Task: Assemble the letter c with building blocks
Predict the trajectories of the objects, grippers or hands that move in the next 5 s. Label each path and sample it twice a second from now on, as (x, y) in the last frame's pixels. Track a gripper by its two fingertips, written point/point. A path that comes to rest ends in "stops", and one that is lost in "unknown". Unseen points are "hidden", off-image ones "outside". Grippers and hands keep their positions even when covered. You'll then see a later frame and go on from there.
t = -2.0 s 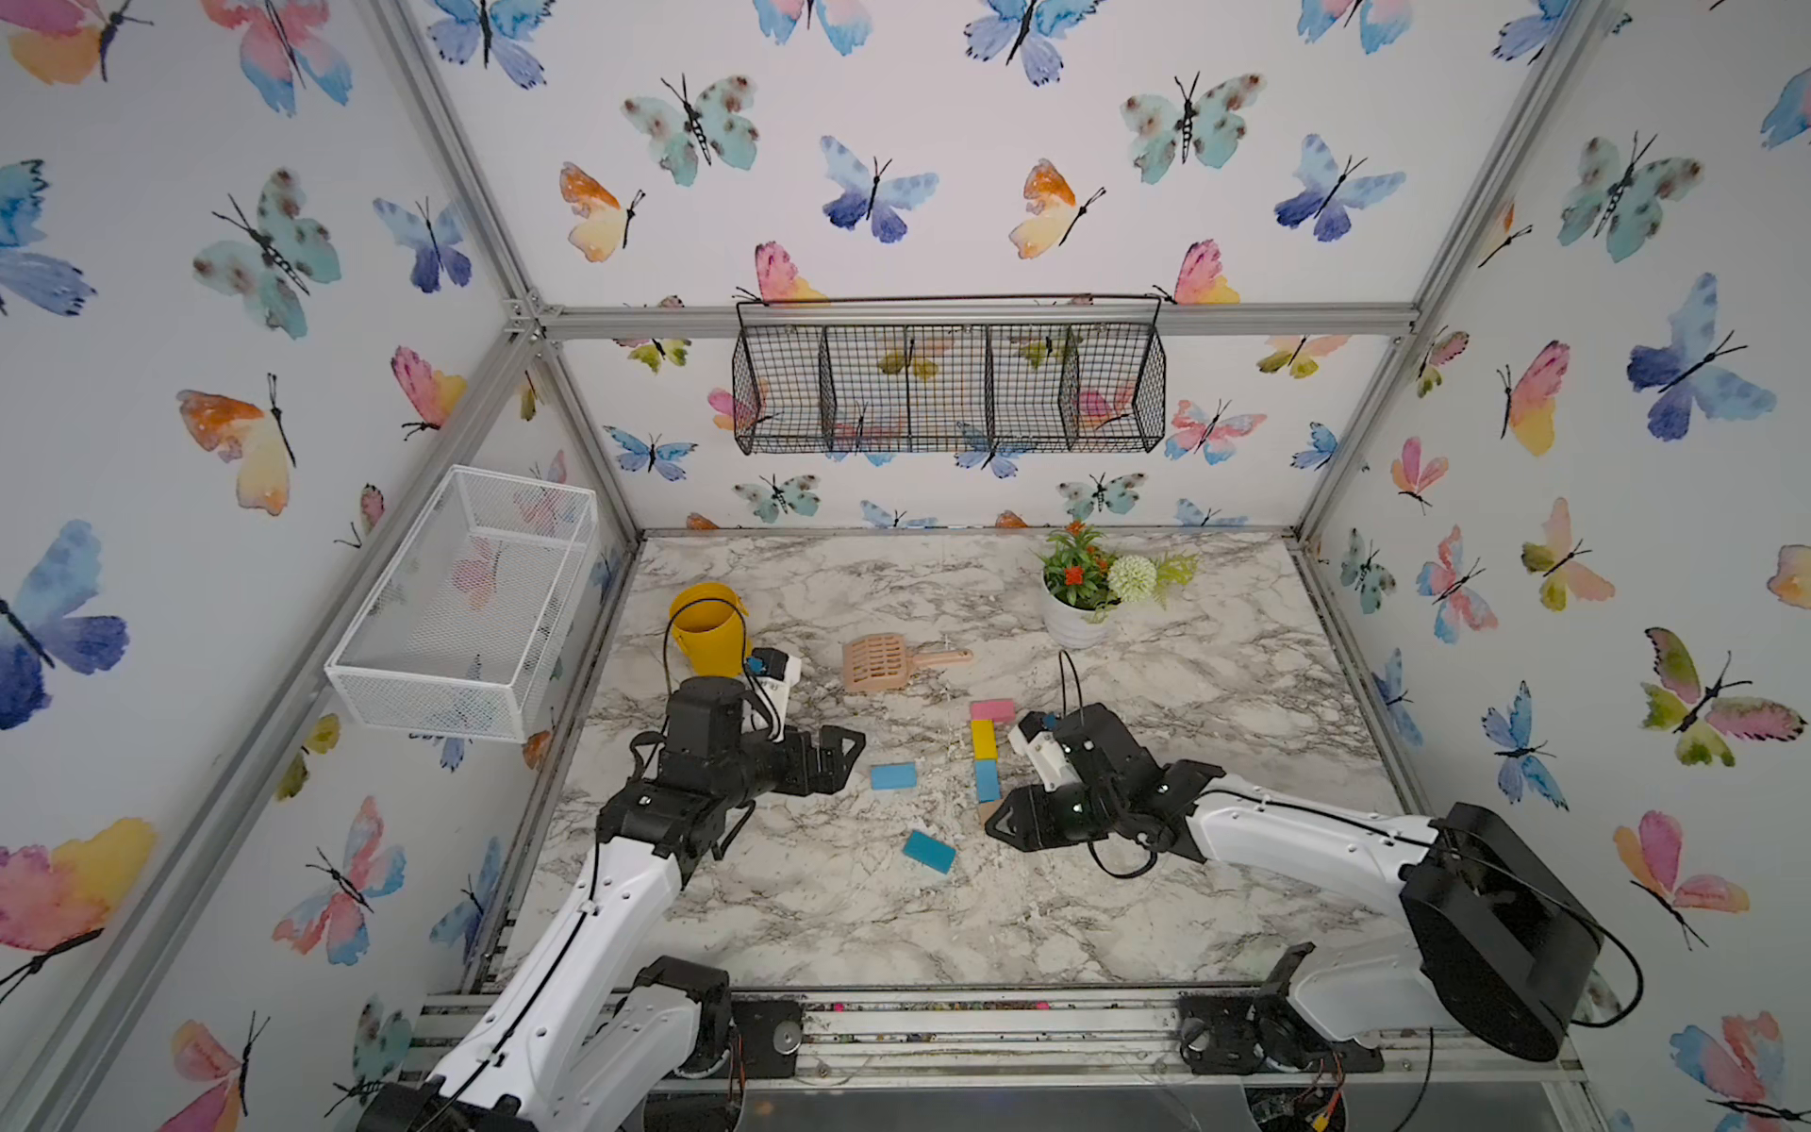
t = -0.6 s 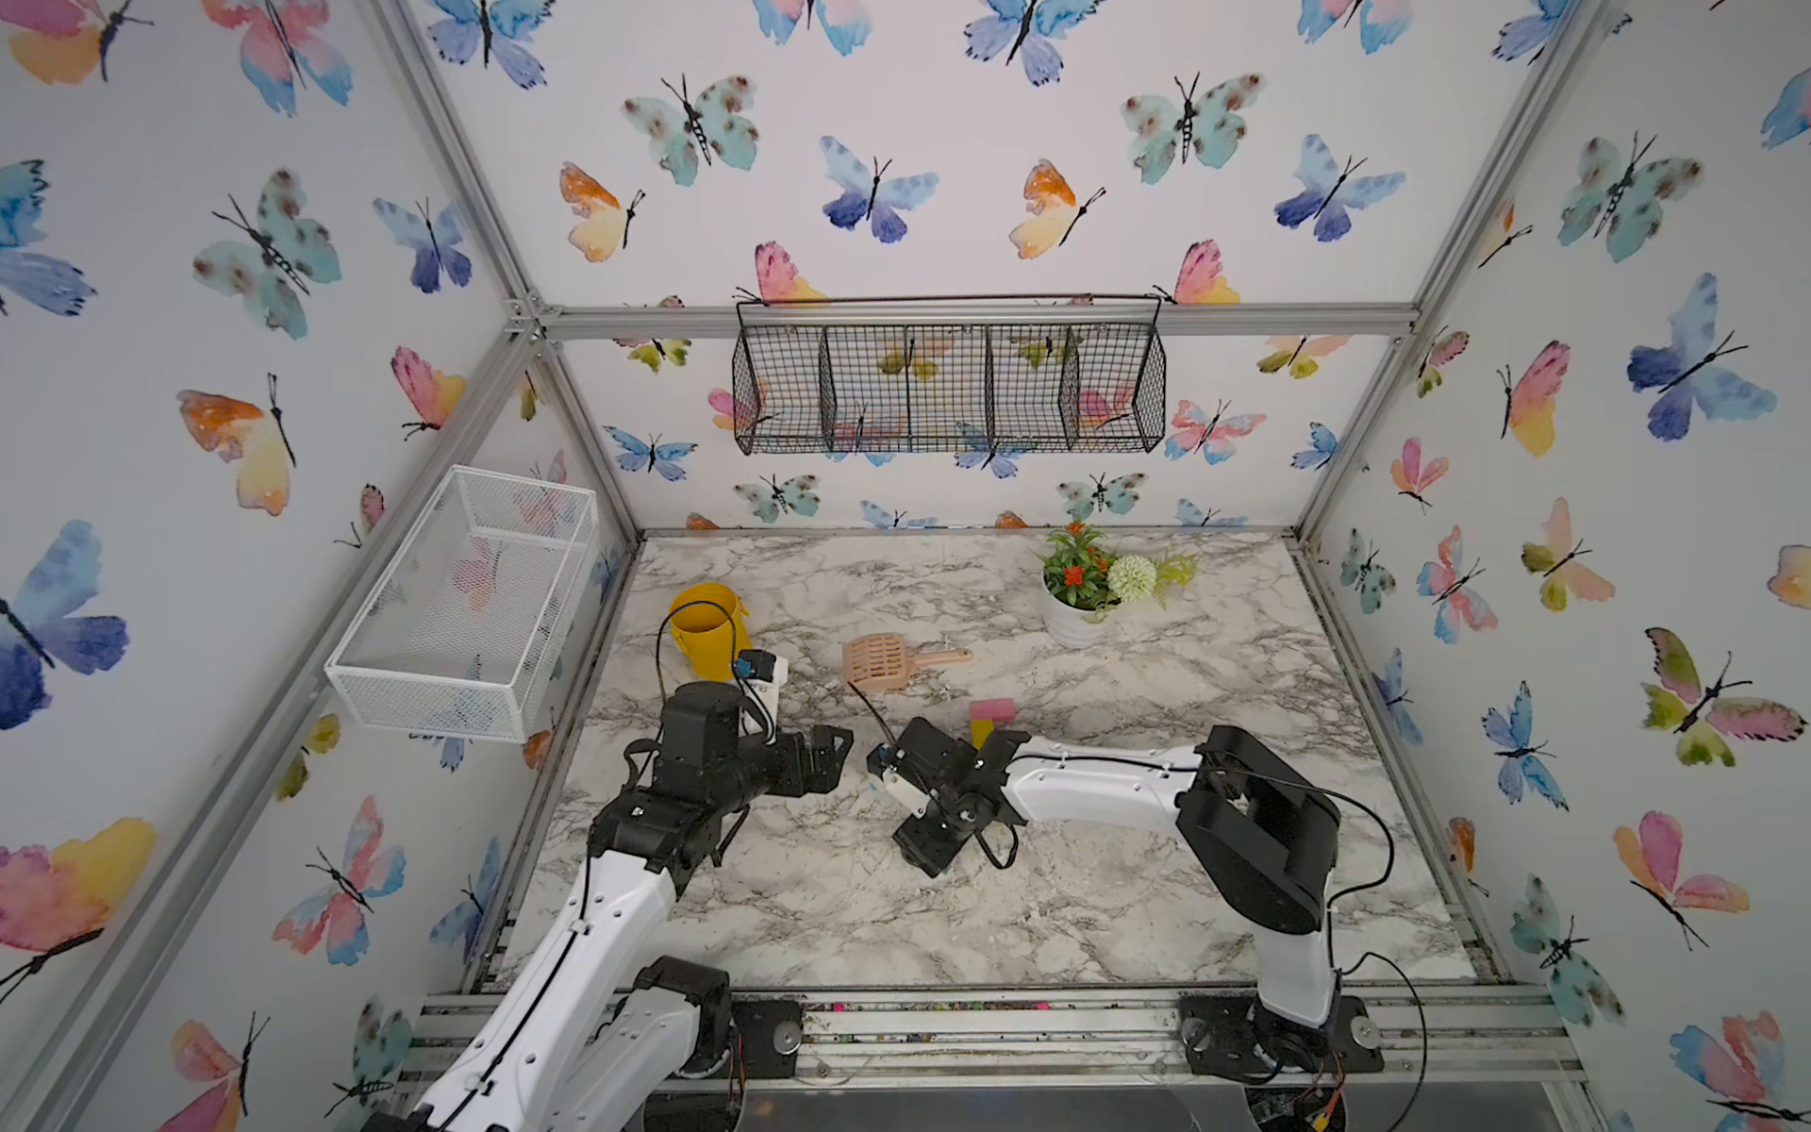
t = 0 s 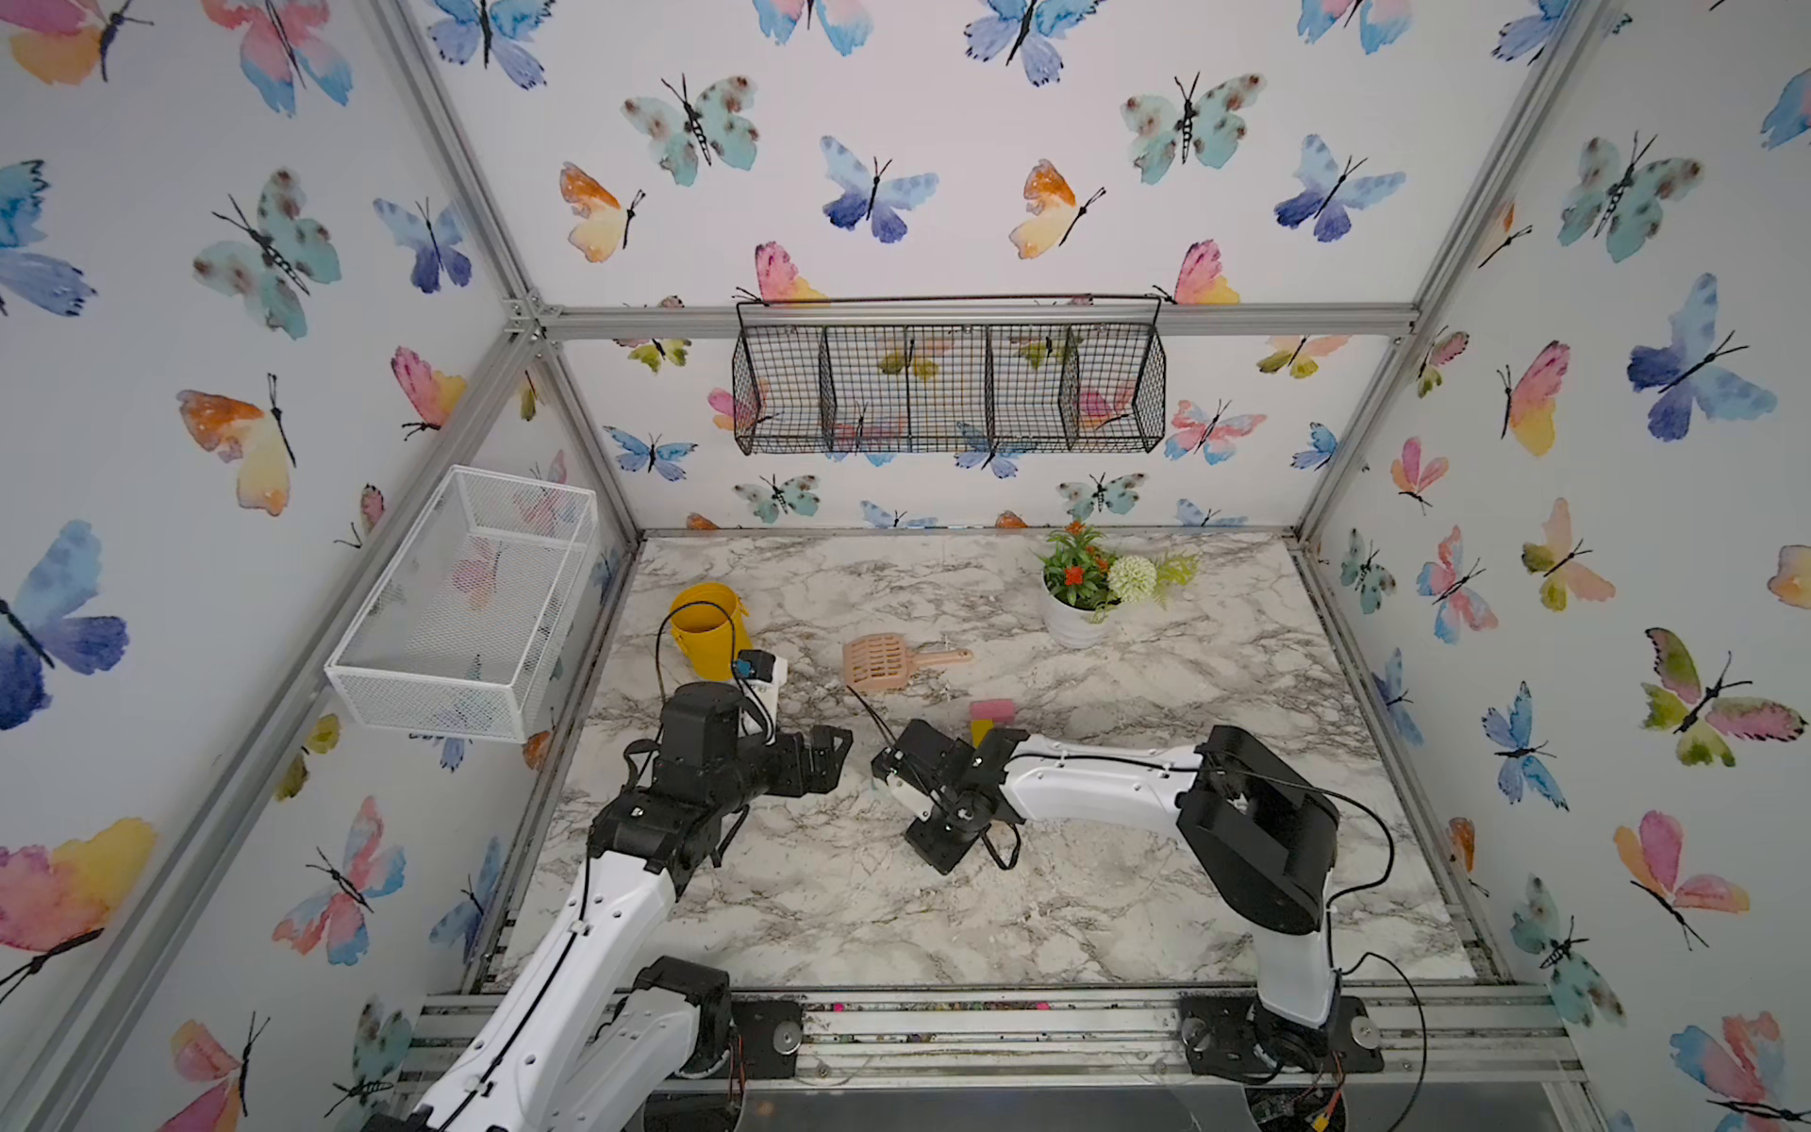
teal block: hidden hidden hidden (1072, 696) (1064, 699) (1052, 703) (1041, 708) stops
right gripper: (923, 857)/(937, 838) (945, 823)/(959, 806) (1059, 743)/(1067, 725) (1071, 718)/(1073, 697) (1068, 713)/(1068, 690) (1057, 716)/(1057, 693) (1047, 719)/(1047, 696) (1044, 721)/(1044, 696) (1047, 711)/(1044, 688) (1055, 726)/(1055, 714) (1053, 725)/(1053, 717)

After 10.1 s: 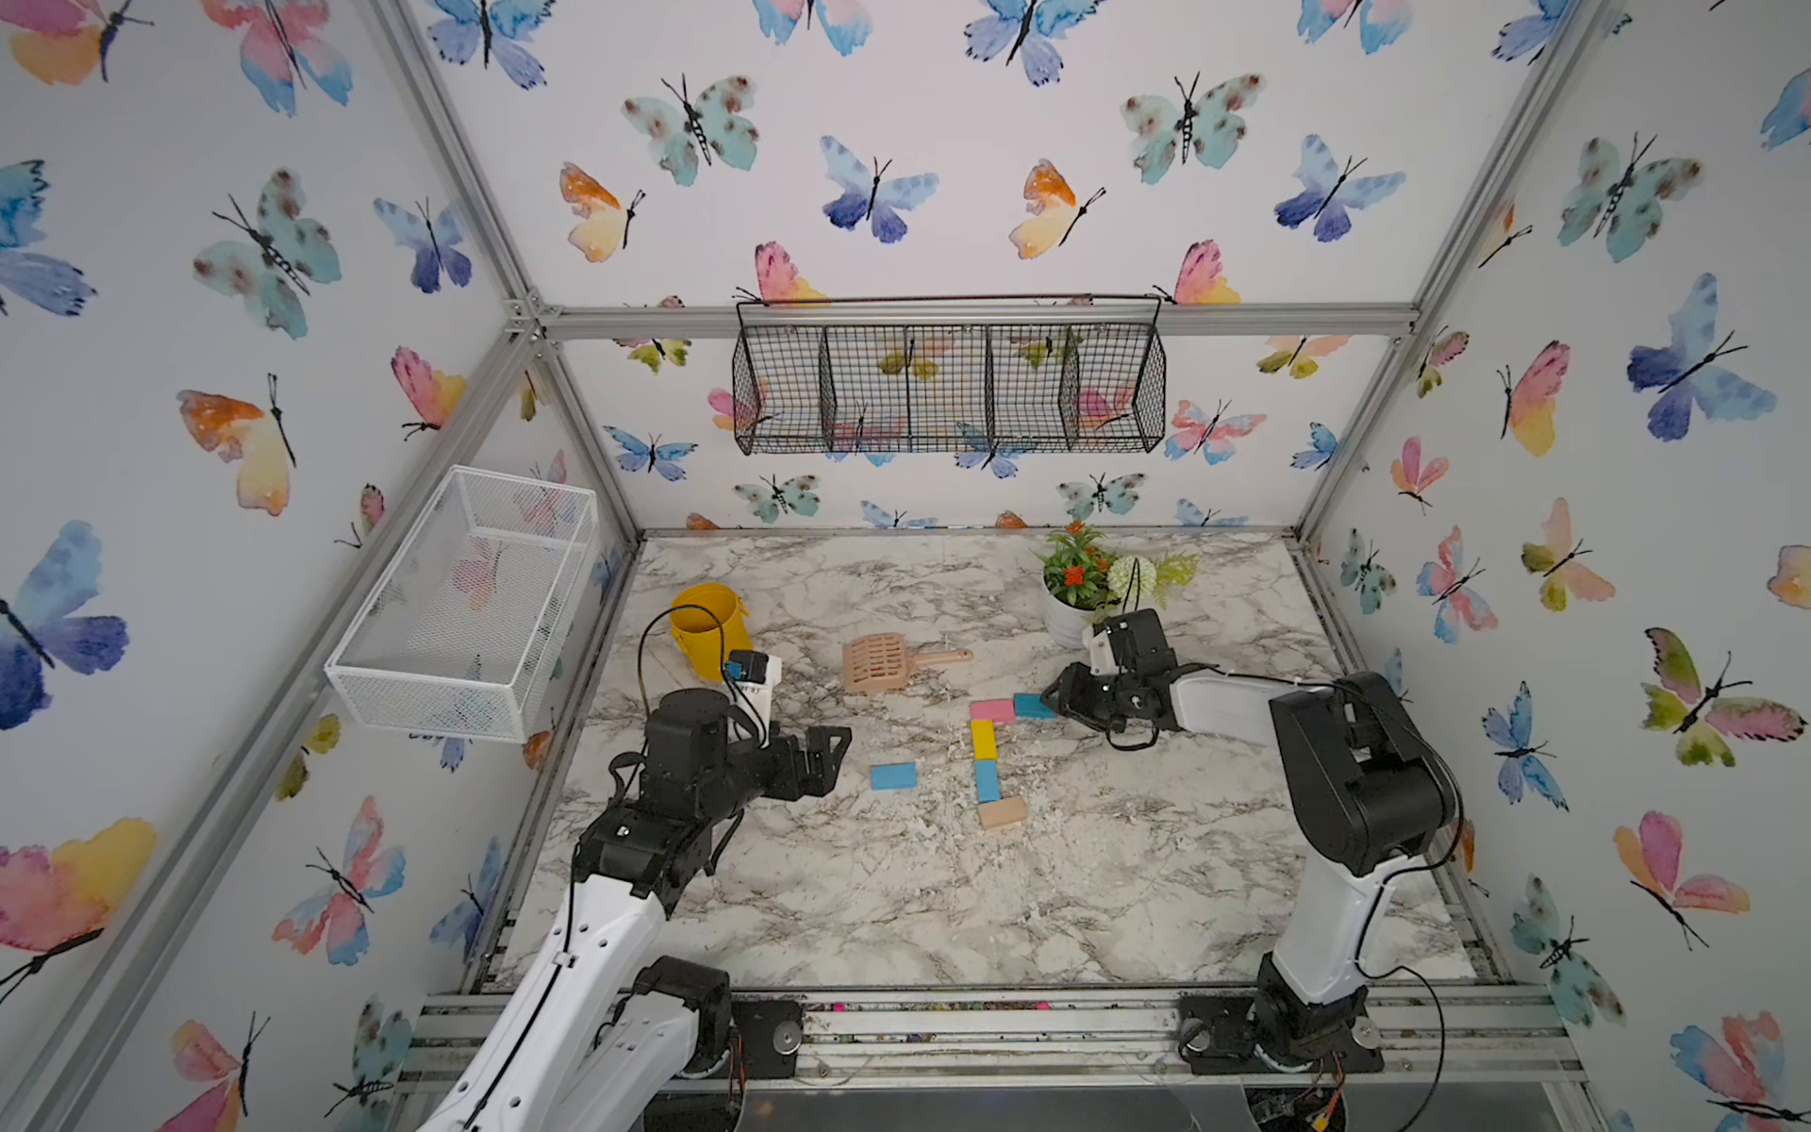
right gripper: (1038, 699)/(1038, 691) (1037, 695)/(1037, 687) (1034, 691)/(1034, 683) (1043, 678)/(1043, 670) (1023, 713)/(1023, 705) (1007, 735)/(1007, 726) (997, 742)/(997, 734) (986, 745)/(986, 736) (976, 739)/(976, 731) stops

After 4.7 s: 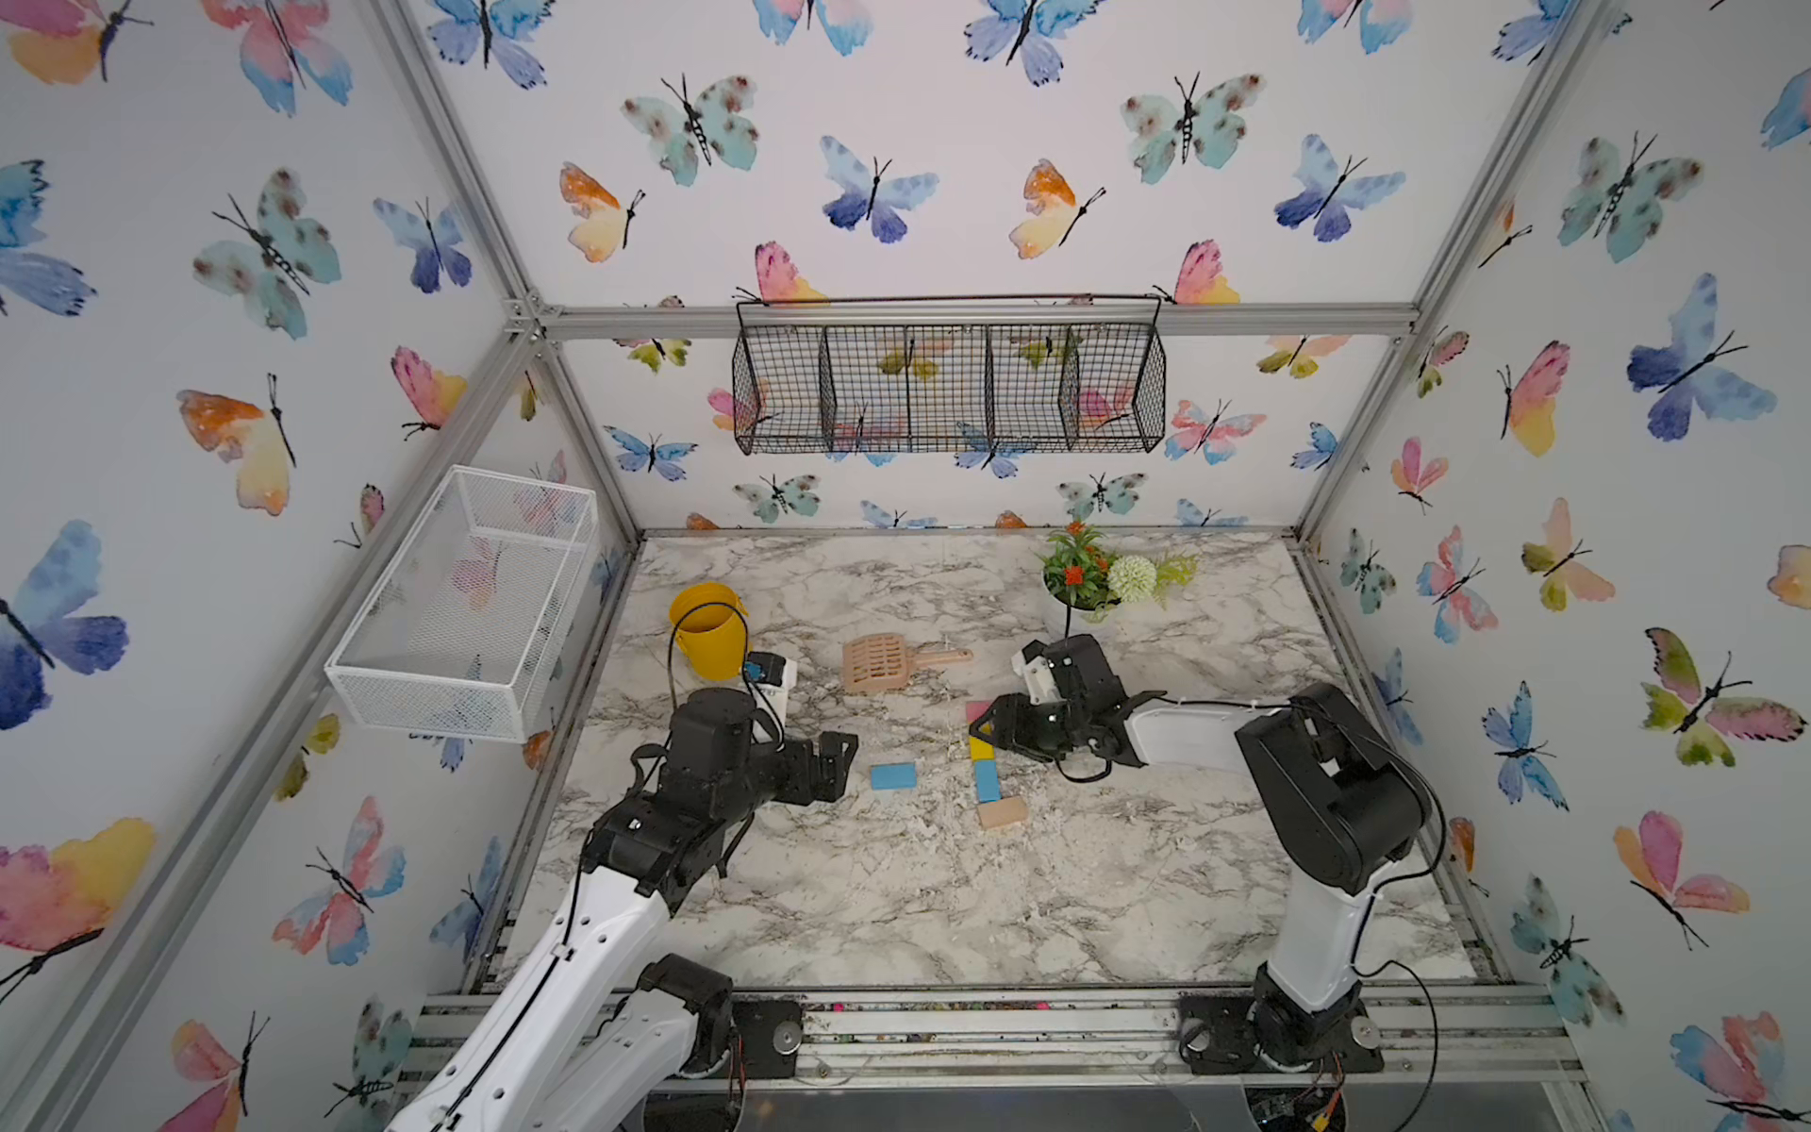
right gripper: (968, 733)/(968, 724) (985, 733)/(985, 724) (991, 761)/(991, 752) (985, 775)/(985, 767) (982, 780)/(982, 772) (987, 786)/(987, 778) (991, 775)/(991, 766) (996, 761)/(996, 752) (987, 754)/(987, 745) (930, 775)/(930, 762) (903, 788)/(903, 762)

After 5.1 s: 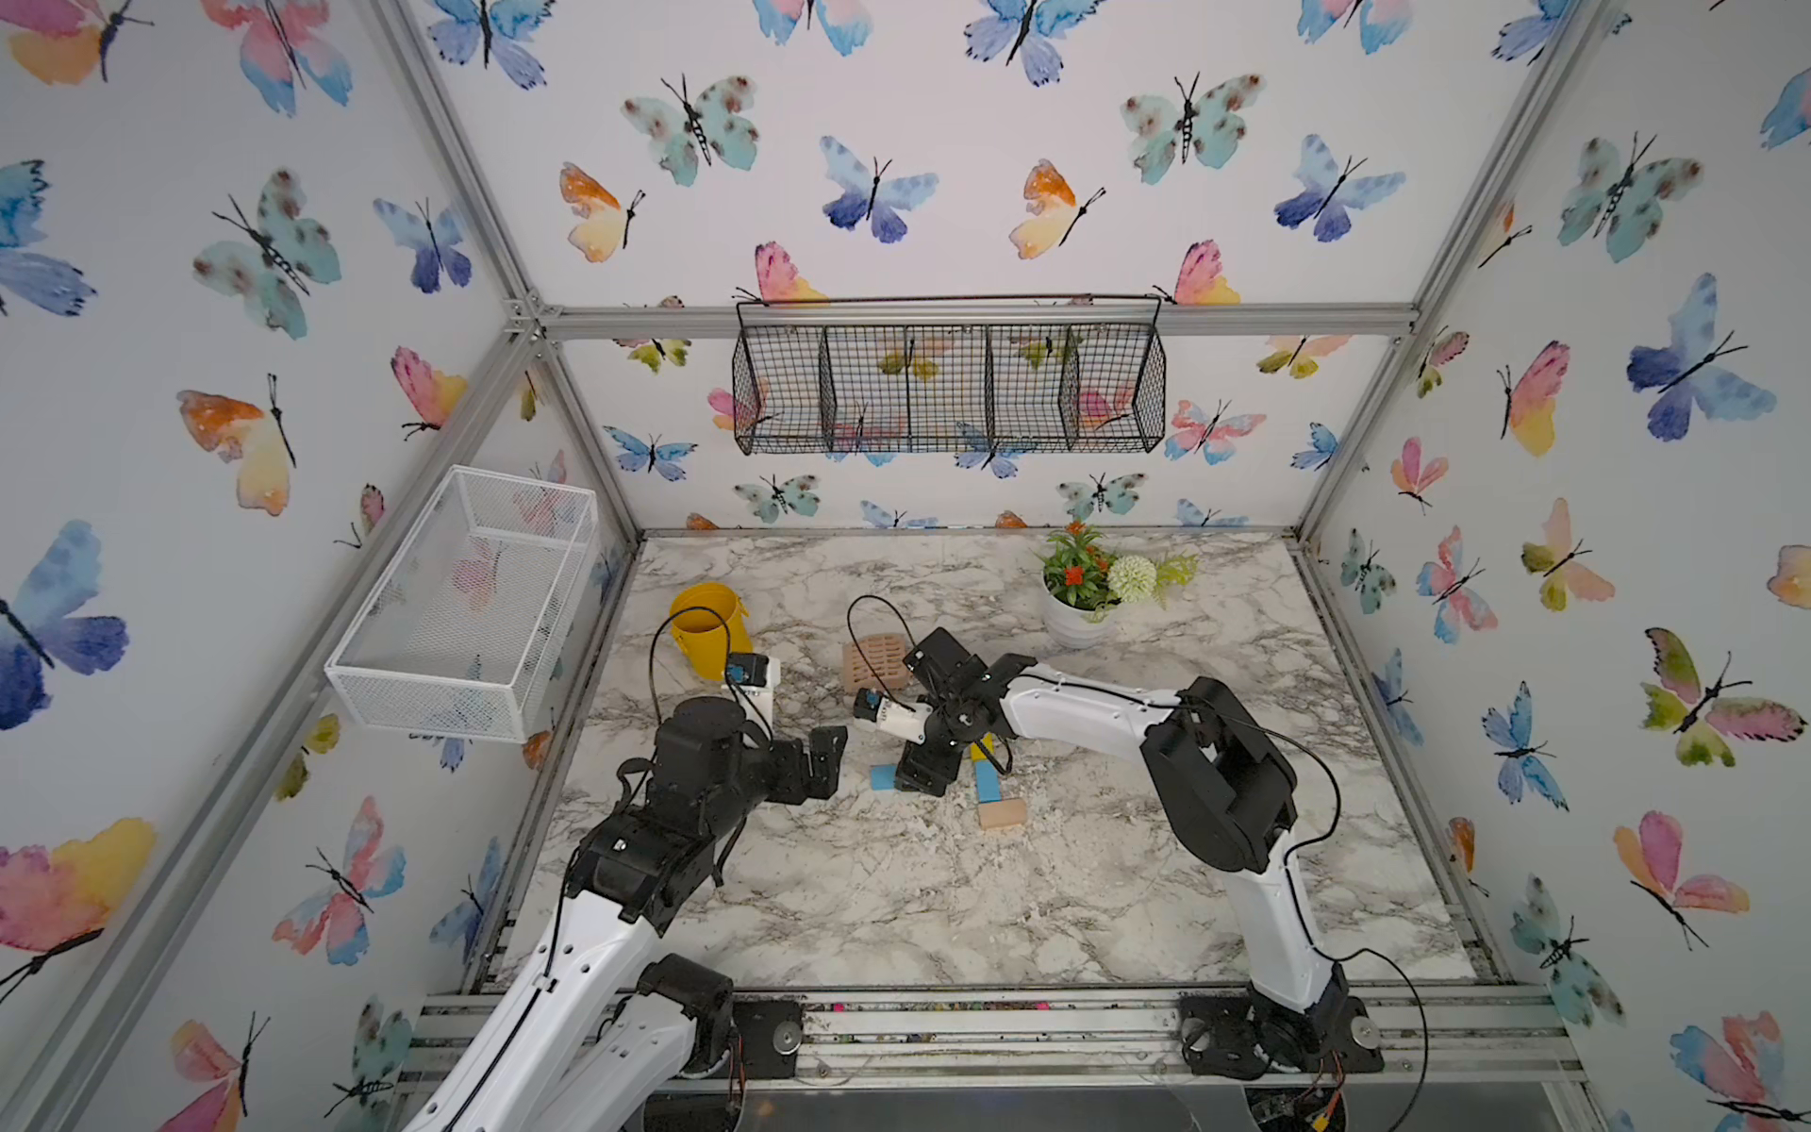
light blue block: (891, 775) (891, 775) (891, 770) (915, 791) (985, 777) (1015, 784) (1041, 793) (1063, 801) stops
right gripper: (900, 790)/(900, 761) (895, 790)/(895, 761) (897, 784)/(897, 759) (923, 805)/(923, 780) (994, 791)/(996, 768) (1023, 798)/(1026, 775) (1050, 807)/(1053, 785) (1072, 816)/(1075, 793) (1066, 819)/(1069, 794) (1064, 821)/(1067, 792) (1061, 806)/(1064, 782)

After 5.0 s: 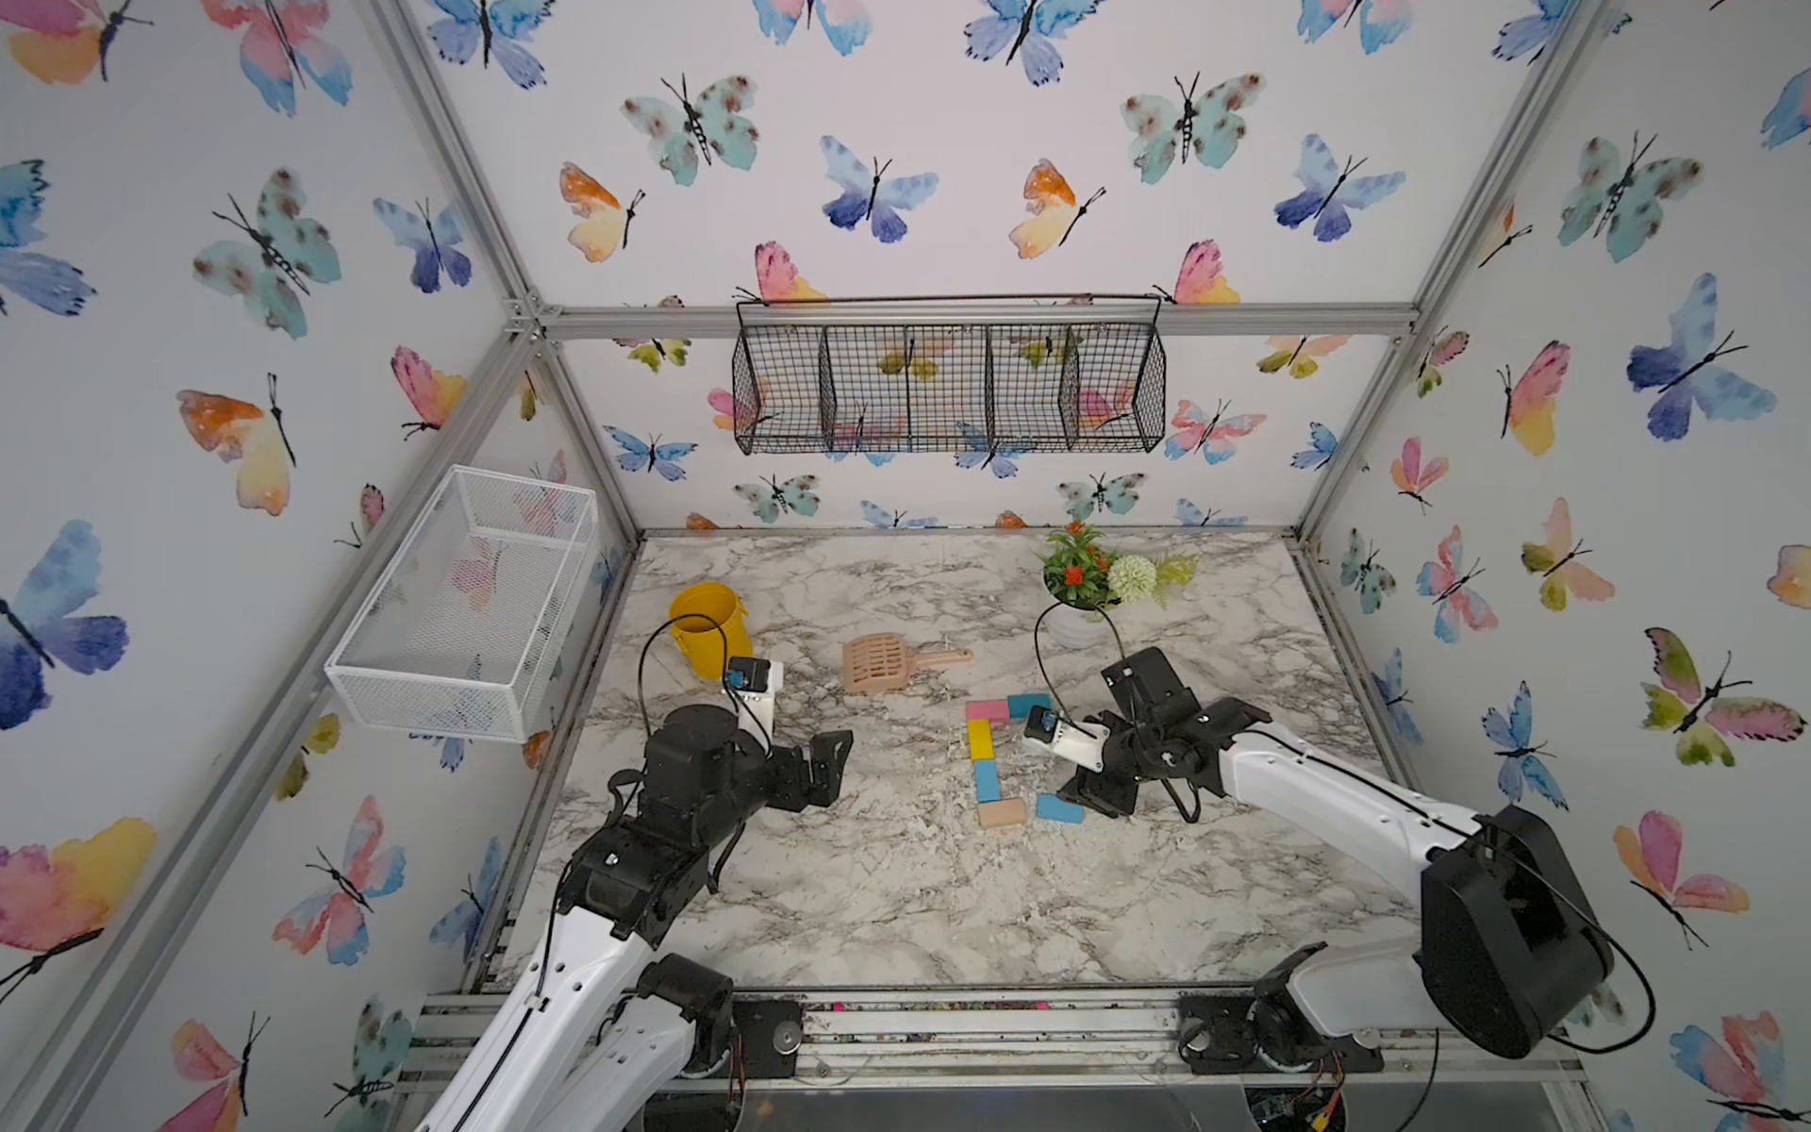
right gripper: (1061, 804)/(1064, 781) (1053, 761)/(1053, 750) (1072, 787)/(1072, 778) (1070, 790)/(1070, 782) (1072, 799)/(1072, 791) (1077, 794)/(1077, 786) (1076, 798)/(1076, 790) (1074, 805)/(1074, 797) (1070, 809)/(1071, 801) stops

